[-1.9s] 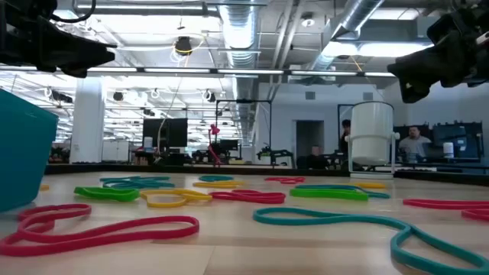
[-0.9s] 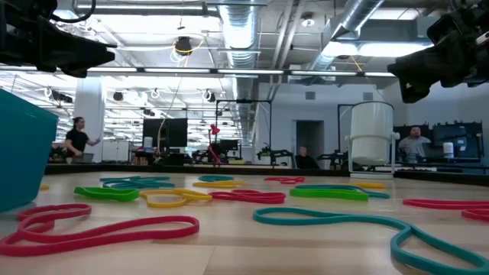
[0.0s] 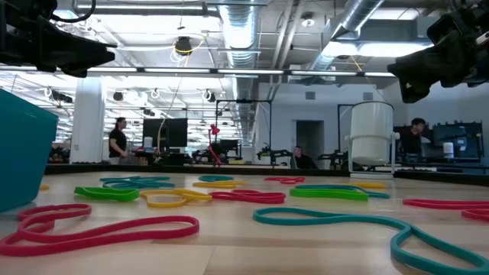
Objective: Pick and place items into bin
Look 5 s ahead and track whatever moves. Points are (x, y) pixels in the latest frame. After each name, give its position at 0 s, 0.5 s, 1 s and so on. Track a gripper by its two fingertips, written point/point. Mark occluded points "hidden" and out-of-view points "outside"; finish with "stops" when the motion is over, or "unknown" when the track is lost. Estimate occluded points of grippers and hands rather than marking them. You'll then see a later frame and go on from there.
teal rubber band: (134, 180) (134, 180) (134, 180) (134, 180) (134, 180) (134, 180) (134, 180) (134, 178) (132, 174) (125, 146) hidden
robot's left gripper: (112, 57)/(105, 54) (112, 57)/(105, 53) (112, 56)/(105, 55) (113, 40)/(105, 33) (119, 55)/(115, 44) (124, 97)/(125, 93) (125, 154)/(127, 154) (138, 179)/(139, 182) (140, 178)/(140, 178) (107, 52)/(107, 52) outside
robot's right gripper: (394, 64)/(387, 70) (394, 64)/(387, 70) (394, 64)/(387, 70) (394, 64)/(387, 70) (392, 34)/(385, 42) (387, 30)/(381, 38) (370, 55)/(367, 61) (332, 90)/(332, 94) (304, 130)/(306, 133) (282, 144)/(286, 147) (262, 160)/(266, 162)

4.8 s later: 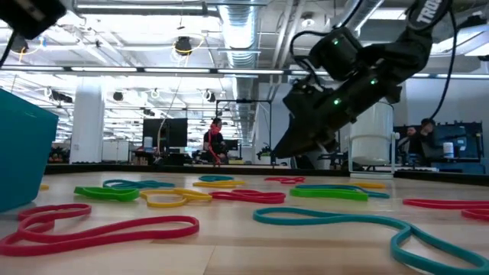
teal rubber band: (216, 179) (216, 179) (216, 179) (216, 179) (216, 179) (216, 179) (218, 178) (184, 166) (46, 45) hidden hidden
robot's left gripper: outside outside outside (67, 58)/(42, 29) (123, 44)/(117, 32) (125, 41)/(120, 32) (120, 29)/(120, 24) (111, 44)/(112, 40) (114, 41)/(116, 37) (113, 42)/(116, 37) (111, 46)/(114, 40)
robot's right gripper: (272, 158)/(275, 160) (248, 134)/(252, 136) (245, 122)/(249, 124) (246, 128)/(248, 131) (215, 151)/(217, 151) (213, 177)/(216, 176) (215, 189)/(217, 188) (172, 152)/(172, 152) outside outside outside

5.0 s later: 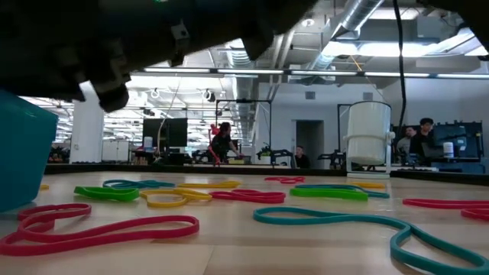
teal plastic bin: (21, 150) (24, 150) (25, 149) (25, 149) (25, 149) (19, 141) (5, 122) stops
robot's left gripper: (111, 46)/(114, 40) (111, 47)/(113, 41) (109, 49)/(111, 44) (93, 71)/(95, 64) (101, 117)/(101, 103) (134, 172)/(134, 167) (148, 191)/(148, 193) (140, 79)/(140, 79) outside outside outside
robot's right gripper: outside outside outside/(62, 4) (247, 18)/(245, 28) (293, 39)/(290, 48) (262, 51)/(262, 56) (259, 69)/(260, 75) (259, 53)/(258, 60) (258, 47)/(258, 55) stops

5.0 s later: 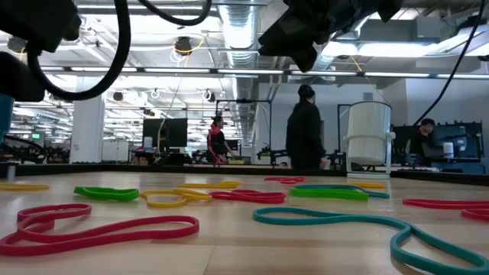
teal plastic bin: (5, 122) (5, 122) (5, 122) (5, 122) (5, 122) (5, 122) (5, 122) (5, 123) (8, 128) (10, 132) (17, 145)
teal rubber band: (342, 189) (342, 189) (342, 189) (342, 189) (342, 189) (342, 189) (304, 151) hidden hidden hidden hidden
robot's left gripper: outside outside (29, 16)/(9, 6) (109, 8)/(106, 4) (95, 55)/(93, 51) (102, 49)/(100, 45) (110, 41)/(109, 38) (118, 32)/(119, 28) (118, 40)/(119, 36) (119, 45)/(120, 42) (119, 46)/(120, 43)
robot's right gripper: (259, 46)/(259, 55) (261, 53)/(261, 61) (302, 85)/(299, 92) (334, 164)/(334, 164) (340, 182)/(341, 181) (347, 203)/(347, 201) (239, 71)/(239, 71) outside outside outside outside

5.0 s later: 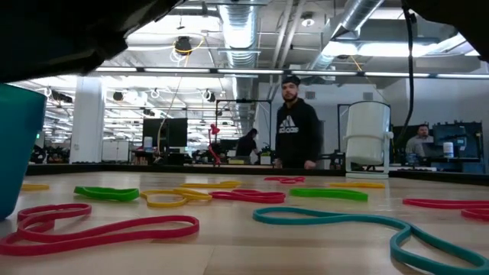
teal plastic bin: (17, 145) (17, 145) (15, 143) (9, 132) stops
robot's left gripper: (119, 46)/(120, 43) (83, 76)/(81, 71) (3, 140)/outside outside outside outside (55, 149)/(55, 148) (87, 138)/(87, 138) (114, 122)/(116, 120) (125, 113)/(127, 110) (127, 108)/(128, 105)
robot's right gripper: outside outside (273, 24)/(268, 31) (266, 76)/(264, 80) (266, 87)/(264, 90) (270, 95)/(268, 98) (306, 111)/(304, 117) (315, 56)/(309, 66) (411, 97)/(387, 111) (353, 183)/(346, 184) (366, 233)/(360, 227)

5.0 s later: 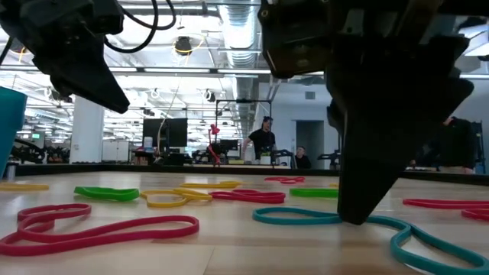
teal plastic bin: (8, 130) (8, 130) (8, 130) (8, 130) (10, 132) (11, 135) (12, 137) (22, 147) stops
teal rubber band: (380, 235) (380, 235) (351, 162) hidden hidden hidden hidden hidden hidden hidden hidden
robot's left gripper: (127, 108)/(128, 105) (122, 106)/(122, 102) (128, 102)/(129, 98) (133, 87)/(135, 84) (127, 67)/(129, 64) (124, 71)/(126, 67) (124, 71)/(126, 68) (124, 70)/(126, 67) (124, 70)/(126, 68) (120, 76)/(121, 73) (117, 78)/(118, 75)
robot's right gripper: (366, 233)/(360, 227) (370, 243)/(368, 240) (220, 70)/(220, 71) outside outside outside outside outside outside outside outside

